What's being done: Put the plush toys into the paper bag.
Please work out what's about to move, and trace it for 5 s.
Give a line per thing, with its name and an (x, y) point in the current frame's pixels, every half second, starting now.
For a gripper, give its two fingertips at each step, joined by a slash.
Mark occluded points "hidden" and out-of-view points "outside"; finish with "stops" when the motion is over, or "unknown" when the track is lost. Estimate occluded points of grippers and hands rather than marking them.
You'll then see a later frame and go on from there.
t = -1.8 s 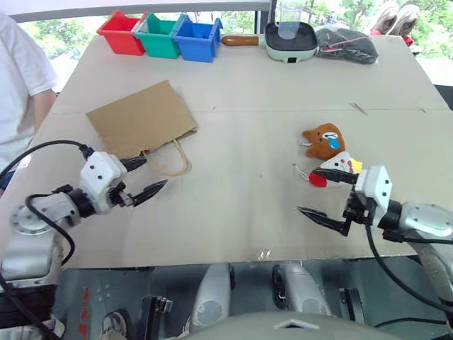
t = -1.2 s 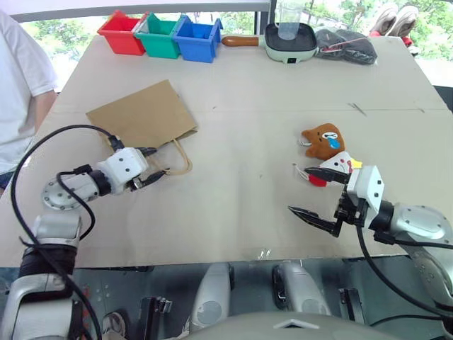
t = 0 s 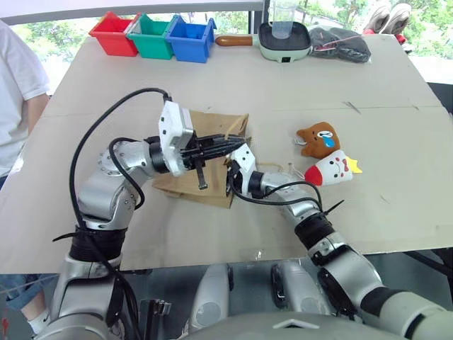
brown paper bag: (203, 157) (207, 149) (214, 140) (208, 145) (207, 148) (214, 149) (220, 150) (219, 154) (217, 164) stops
brown bear plush toy: (319, 140) (319, 140) (319, 140) (322, 141) (325, 141) (322, 140) (320, 140) (318, 139) (320, 140) (314, 140) (273, 133)
white and red plush toy: (331, 169) (331, 169) (331, 169) (333, 170) (335, 168) (327, 153) (278, 132) hidden (226, 156) (226, 154) (226, 152)
left gripper: (244, 139)/(245, 142) (223, 109)/(224, 112) (205, 86)/(207, 89) (208, 101)/(210, 104) (213, 107)/(215, 110) (226, 106)/(227, 110) (236, 105)/(238, 108) (246, 110)/(247, 113) (228, 118)/(229, 121) (229, 114)/(231, 117) (230, 108)/(232, 112)
right gripper: (211, 160)/(209, 166) (207, 148)/(200, 161) (209, 138)/(197, 158) (244, 131)/(226, 155) (300, 135)/(277, 158) (318, 138)/(308, 153) (285, 130)/(280, 136) (218, 145)/(216, 151) (295, 120)/(279, 144) (307, 132)/(302, 142) (278, 130)/(277, 135)

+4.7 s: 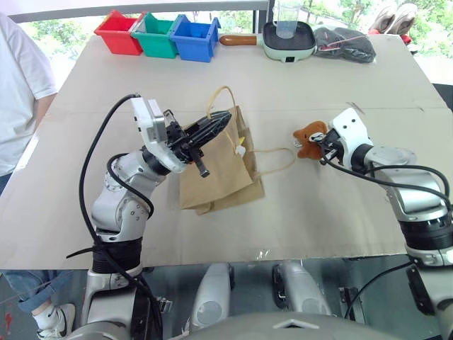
brown paper bag: (220, 162) (215, 163) (197, 171) (198, 172) (207, 173) (210, 177) (208, 171) (222, 148) (216, 161) (201, 171) (211, 161)
brown bear plush toy: (312, 140) (260, 130) hidden (216, 159) (223, 160) (226, 163) (226, 158) (237, 135) (234, 152) (220, 168) (229, 157)
white and red plush toy: (226, 153) (226, 152) hidden hidden hidden hidden hidden hidden hidden (215, 157) (228, 147)
left gripper: (229, 112)/(231, 115) (231, 107)/(233, 110) (233, 108)/(235, 111) (229, 109)/(232, 112) (223, 104)/(225, 107) (217, 106)/(220, 109) (205, 94)/(207, 97) (187, 65)/(190, 67) (186, 84)/(189, 86) (170, 91)/(174, 94) (171, 86)/(174, 89)
right gripper: (312, 137)/(311, 141) (254, 135)/(255, 139) (209, 159)/(210, 171) (219, 149)/(221, 181) (243, 143)/(244, 157) (251, 134)/(252, 137) (250, 122)/(252, 126) (272, 73)/(274, 76) (285, 137)/(288, 140) (291, 163)/(293, 166) (253, 132)/(254, 135)

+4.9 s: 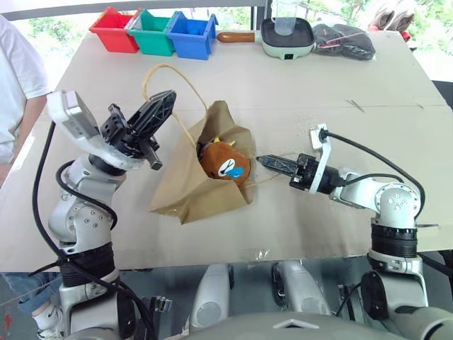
brown paper bag: (205, 169) (236, 129) (244, 135) (247, 134) (254, 134) (254, 133) (251, 133) (249, 131) (256, 131) (263, 144) (270, 145)
brown bear plush toy: (224, 164) (247, 129) (244, 144) (245, 140) (248, 140) (247, 141) (246, 142) (240, 136) (241, 132) hidden (265, 144)
white and red plush toy: (217, 154) (269, 120) (265, 140) (268, 135) (273, 135) (270, 132) (264, 130) (260, 127) hidden hidden hidden
left gripper: (173, 91)/(176, 93) (162, 69)/(166, 72) (212, 86)/(214, 89) (205, 83)/(207, 86) (200, 82)/(202, 85) (192, 94)/(197, 100) (176, 106)/(190, 119) (210, 150)/(230, 165) (221, 141)/(238, 148) (222, 143)/(226, 145) (231, 130)/(236, 149)
right gripper: (256, 157)/(258, 160) (239, 32)/(241, 36) (256, 87)/(254, 91) (281, 94)/(268, 107) (302, 103)/(286, 124) (292, 144)/(279, 164) (267, 161)/(265, 166) (248, 161)/(246, 165) (268, 164)/(262, 173) (339, 159)/(318, 193) (346, 158)/(326, 192)

